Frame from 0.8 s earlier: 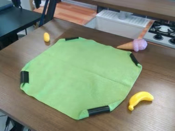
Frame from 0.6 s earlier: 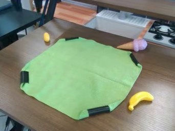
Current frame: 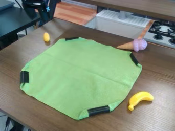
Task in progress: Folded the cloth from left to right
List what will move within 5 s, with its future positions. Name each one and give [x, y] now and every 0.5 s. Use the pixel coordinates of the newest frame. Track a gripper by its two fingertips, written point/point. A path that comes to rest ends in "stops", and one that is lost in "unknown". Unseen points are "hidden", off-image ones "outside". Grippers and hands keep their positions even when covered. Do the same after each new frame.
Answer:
green cloth with black taped corners: [80, 76] [80, 76] [80, 76] [80, 76] [80, 76] [80, 76] [80, 75] [79, 77] [80, 80] [81, 83] [82, 85]
black robot gripper: [33, 18]/[46, 22] [47, 24]/[55, 27] [64, 28]/[69, 32] [68, 31]/[72, 36] [69, 36]/[73, 41] [70, 40]/[72, 44] [69, 42]/[70, 44] [71, 46]/[72, 49] [76, 54]/[78, 57] [85, 74]/[88, 78] [93, 85]/[98, 91]

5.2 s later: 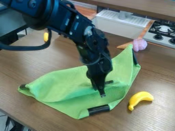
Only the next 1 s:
black robot gripper: [97, 89]/[103, 96] [101, 101]/[108, 108] [101, 103]/[107, 108]

